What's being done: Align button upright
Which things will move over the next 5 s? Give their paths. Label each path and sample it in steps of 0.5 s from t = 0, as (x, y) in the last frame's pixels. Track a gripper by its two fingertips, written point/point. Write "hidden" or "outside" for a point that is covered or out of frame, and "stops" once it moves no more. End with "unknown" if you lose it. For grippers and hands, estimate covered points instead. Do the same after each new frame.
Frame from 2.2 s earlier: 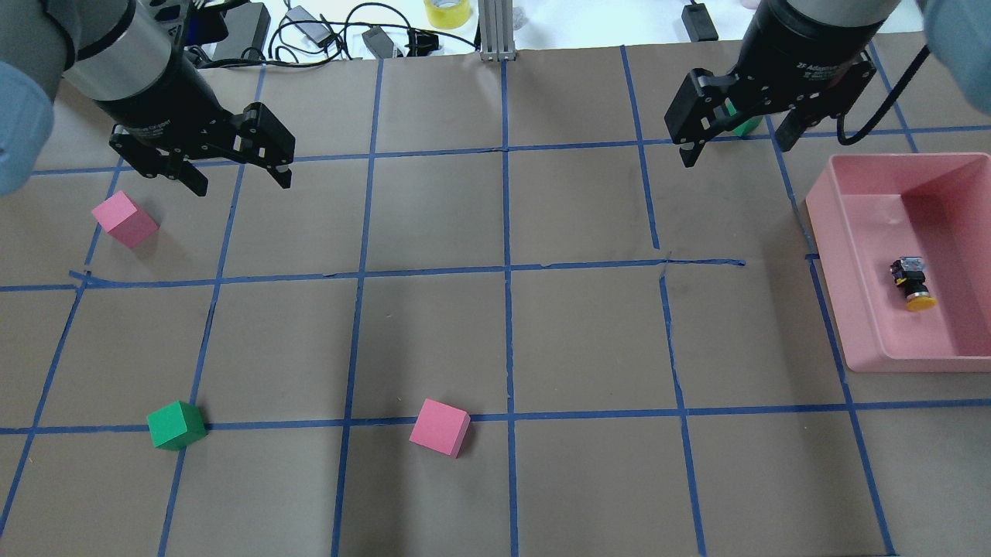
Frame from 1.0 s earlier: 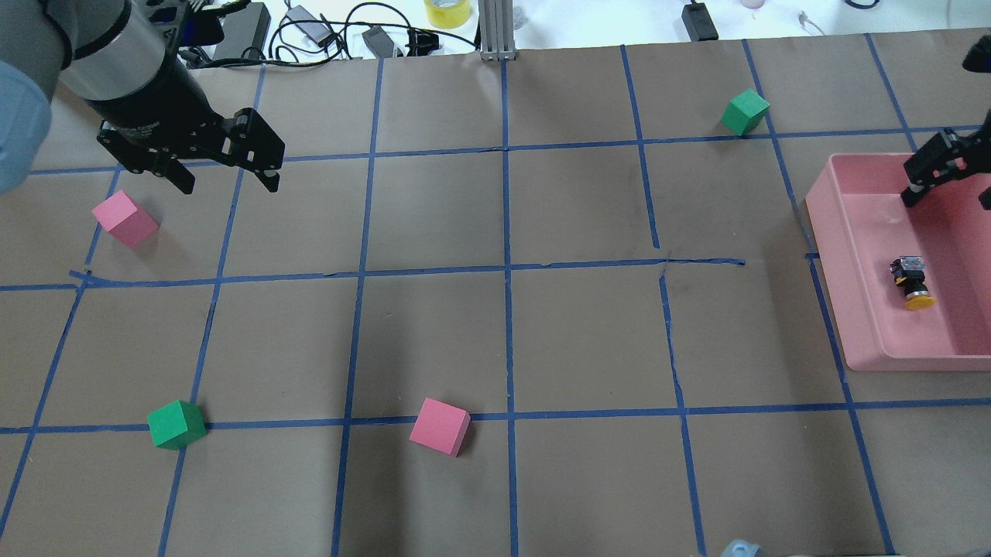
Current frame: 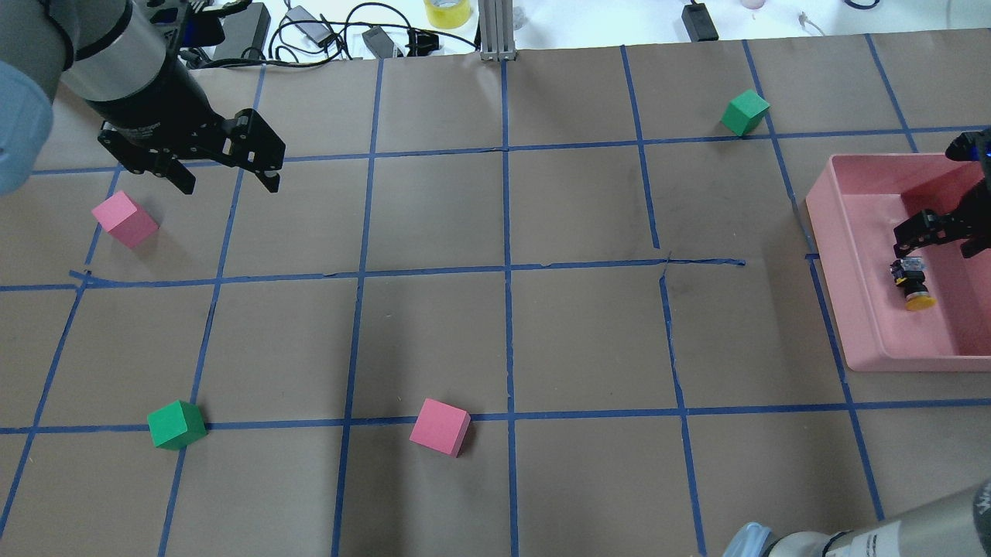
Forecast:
black push button with yellow cap: (912, 283) (912, 283) (912, 283) (912, 283) (912, 283) (909, 282) (905, 281) (921, 261) (926, 195) (775, 168) (640, 193)
robot's right gripper: (899, 252)/(961, 253) (883, 263)/(942, 263) (879, 269)/(936, 267) (877, 275)/(934, 273) (874, 274)/(930, 272) (872, 277)/(926, 275) (883, 280)/(910, 279) (899, 263)/(927, 261) (918, 196)/(949, 193) (770, 154)/(802, 152) (570, 201)/(599, 198)

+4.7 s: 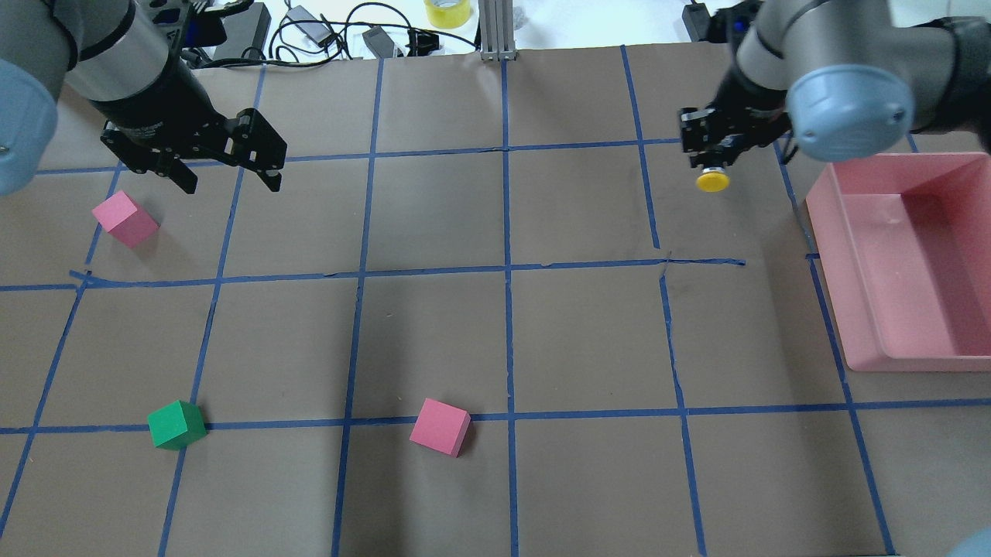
black push button with yellow cap: (711, 164) (604, 208) (506, 250) (502, 257) (498, 265) stops
robot's left gripper: (197, 188)/(275, 185) (198, 190)/(275, 188) (198, 192)/(276, 190) (199, 192)/(276, 189) (198, 193)/(276, 191) (195, 196)/(274, 193) (197, 196)/(273, 194) (256, 209)/(325, 207) (351, 224)/(414, 219) (420, 236)/(479, 227) (451, 256)/(507, 245)
robot's right gripper: (697, 162)/(728, 161) (531, 221)/(559, 216) (493, 250)/(519, 243) (485, 261)/(509, 254) (480, 267)/(514, 256) (480, 243)/(533, 224) (568, 187)/(633, 170) (636, 135)/(716, 121) (686, 110)/(768, 102) (682, 113)/(763, 105) (680, 116)/(761, 108)

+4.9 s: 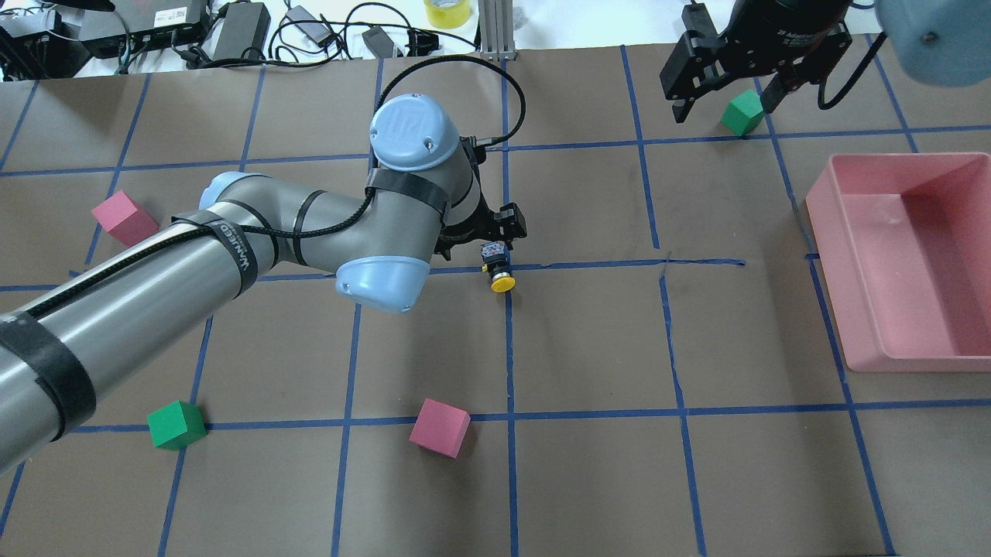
black push button with yellow cap: (497, 266) (497, 266) (497, 266) (495, 268) (501, 273) (514, 278) (520, 270) (508, 246) (506, 254) (505, 266) (505, 278)
robot's left gripper: (449, 253)/(505, 242) (460, 274)/(514, 260) (463, 283)/(515, 270) (470, 287)/(513, 276) (491, 289)/(512, 282) (504, 293)/(524, 281) (521, 280)/(533, 259) (514, 255)/(520, 232) (505, 270)/(509, 246) (506, 285)/(510, 262) (511, 293)/(514, 271)

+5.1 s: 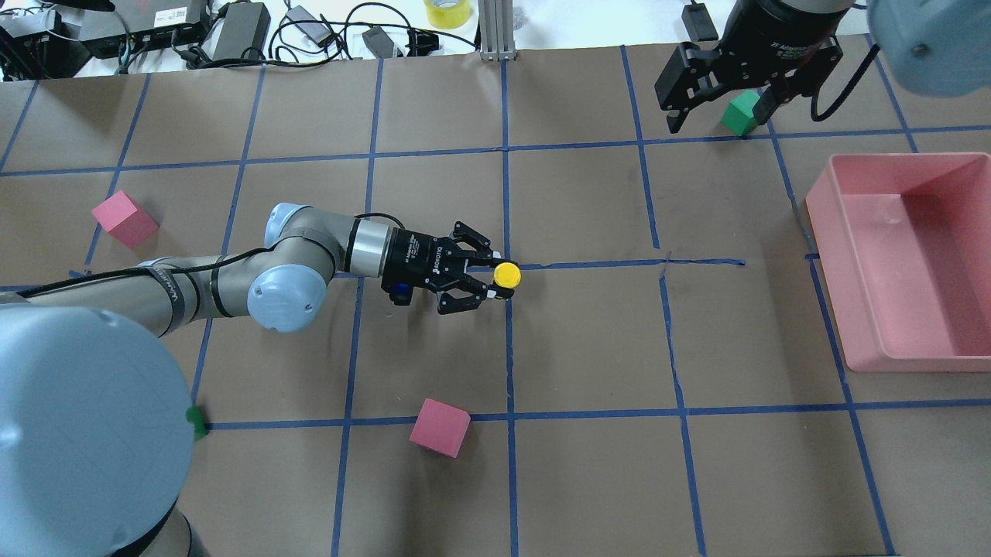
robot's left gripper: (513, 292)/(516, 269) (515, 294)/(518, 271) (515, 298)/(518, 276) (512, 305)/(516, 271) (499, 283)/(504, 242) (462, 227)/(469, 174) (391, 187)/(418, 131) (289, 164)/(350, 137) (239, 154)/(310, 140) (199, 189)/(279, 183) (190, 197)/(271, 192)
robot's right gripper: (674, 126)/(753, 119) (673, 129)/(752, 123) (672, 133)/(751, 126) (671, 135)/(750, 128) (671, 136)/(749, 130) (670, 137)/(748, 131) (666, 133)/(745, 128) (642, 142)/(721, 138) (638, 148)/(720, 139) stops

